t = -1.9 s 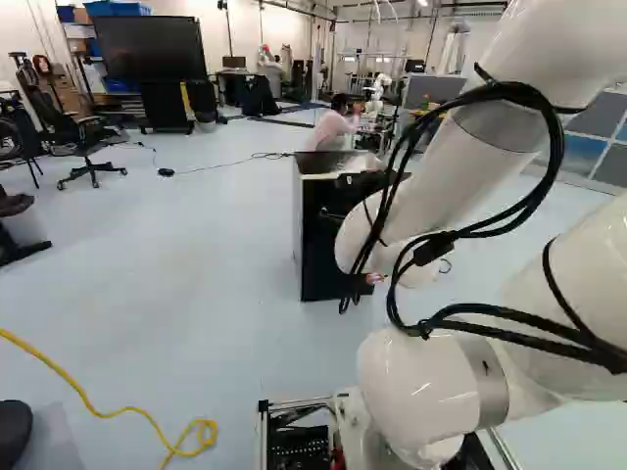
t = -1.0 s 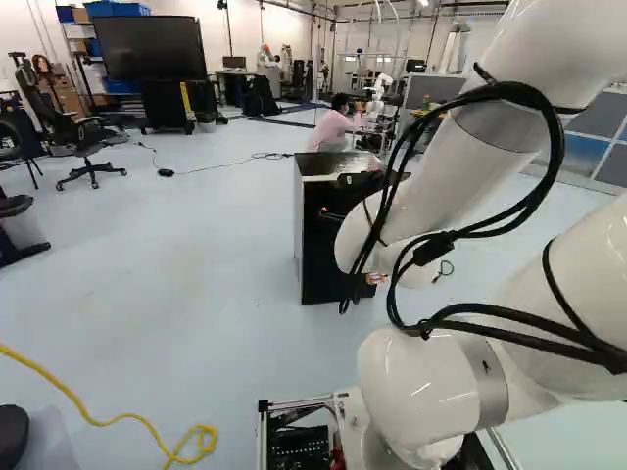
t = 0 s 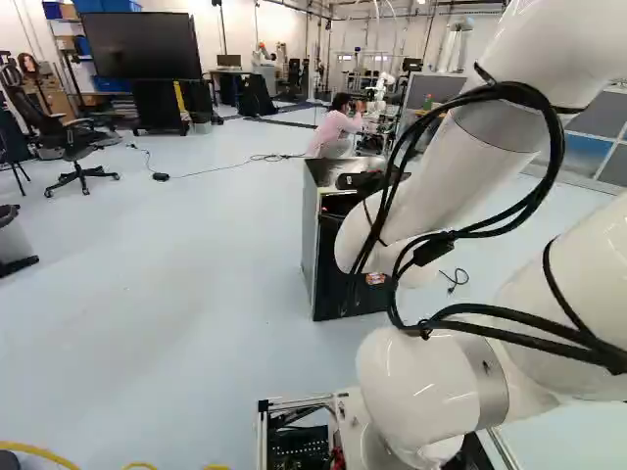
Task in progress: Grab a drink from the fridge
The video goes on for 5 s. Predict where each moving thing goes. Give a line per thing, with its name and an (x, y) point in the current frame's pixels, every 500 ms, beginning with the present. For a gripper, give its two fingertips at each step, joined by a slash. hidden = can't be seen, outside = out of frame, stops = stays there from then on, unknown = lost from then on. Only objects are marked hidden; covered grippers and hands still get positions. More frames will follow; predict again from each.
black mini fridge door: (362, 252) (373, 257) (379, 258) stops
robot's right gripper: (324, 211)/(367, 209) (324, 211)/(367, 209) (324, 211)/(367, 209) (324, 211)/(367, 209) (322, 210)/(365, 210) (320, 203)/(364, 207) (322, 193)/(366, 201) (319, 200)/(362, 210) (312, 211)/(354, 220) (309, 219)/(350, 228) (308, 222)/(347, 234)

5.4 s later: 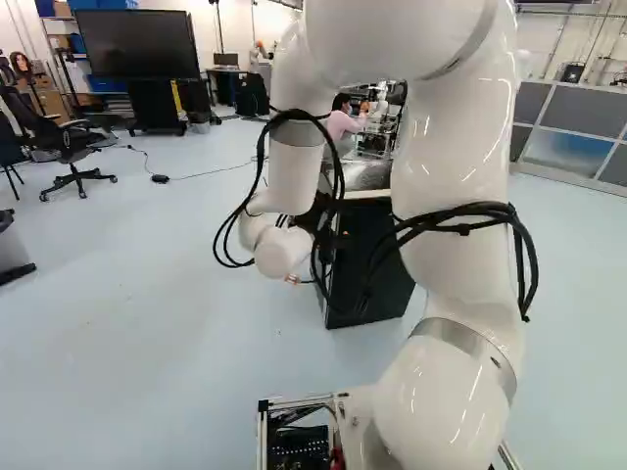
robot's right gripper: (308, 219)/(345, 234) (314, 214)/(346, 234) (320, 209)/(347, 232) (321, 208)/(347, 231) (323, 207)/(350, 230) (326, 206)/(353, 229) (332, 205)/(358, 229) (332, 207)/(360, 227) (333, 207)/(361, 227) (336, 207)/(364, 227) (339, 208)/(368, 228)

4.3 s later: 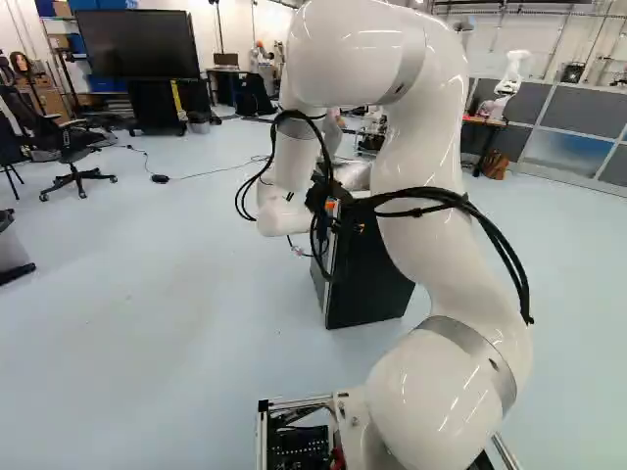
black mini fridge door: (379, 258) (379, 258) (379, 258) (380, 261) (383, 267) (386, 272) (388, 275) (390, 276) (398, 280) (421, 288) (451, 291)
robot's right gripper: (334, 207)/(362, 227) (338, 208)/(367, 228) (339, 208)/(368, 228) (348, 213)/(378, 234) (352, 222)/(386, 242) (344, 230)/(382, 248) (348, 225)/(385, 244) (366, 227)/(404, 247) (387, 233)/(425, 256) (420, 258)/(453, 292) (437, 267)/(467, 306)

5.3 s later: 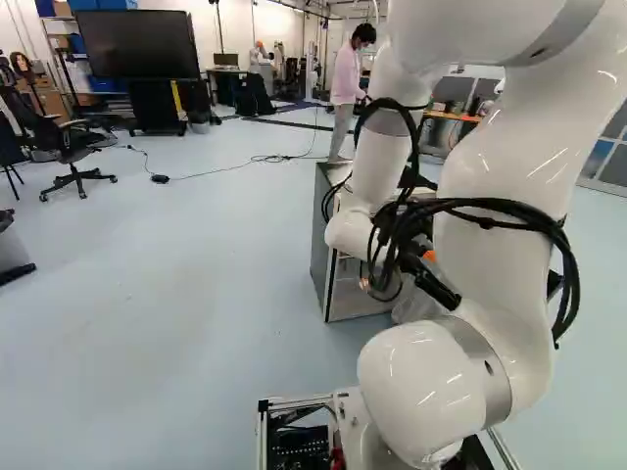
black mini fridge door: (466, 289) (481, 284) stops
robot's right gripper: (439, 263)/(468, 304) (439, 258)/(468, 299) (434, 243)/(464, 279) (435, 227)/(468, 258) (436, 219)/(474, 246) (430, 215)/(472, 237) (411, 217)/(453, 231) (388, 220)/(428, 228) (371, 225)/(408, 228) (359, 233)/(394, 231) (363, 240)/(397, 240)

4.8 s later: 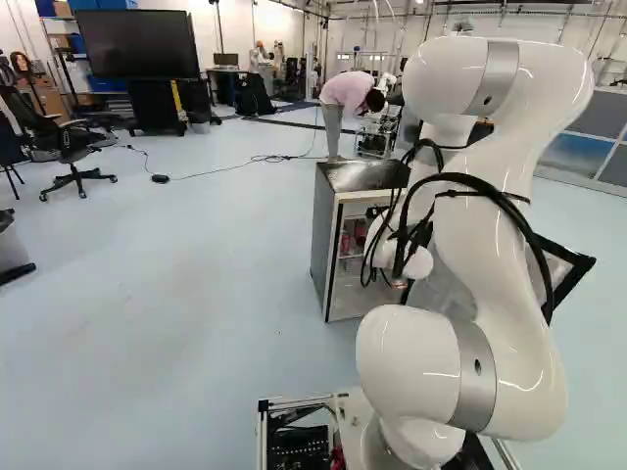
robot's right gripper: (362, 238)/(397, 237) (361, 243)/(396, 243) (358, 246)/(392, 244) (361, 249)/(393, 249) (360, 250)/(392, 250) (361, 252)/(392, 252) (362, 255)/(392, 255) (360, 255)/(389, 254) (358, 252)/(387, 251) (357, 249)/(385, 248) (357, 245)/(384, 243)

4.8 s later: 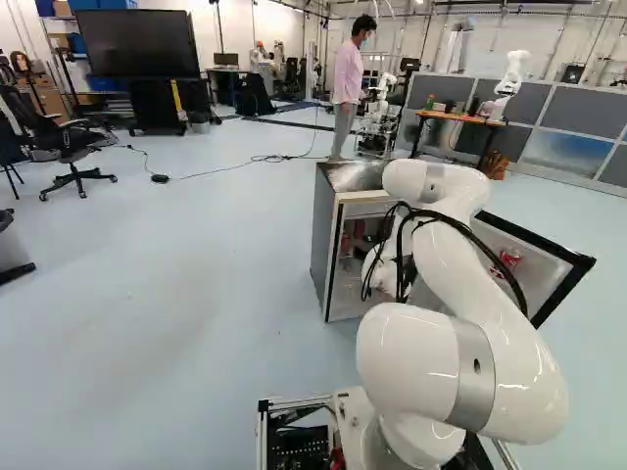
robot's right gripper: (357, 246)/(385, 244) (356, 243)/(383, 242) (355, 241)/(382, 239) (354, 239)/(380, 236) (353, 236)/(379, 234) (351, 234)/(377, 231) (350, 232)/(376, 229) (349, 230)/(375, 227) (348, 229)/(373, 226) (355, 226)/(364, 225) (356, 227)/(365, 226)

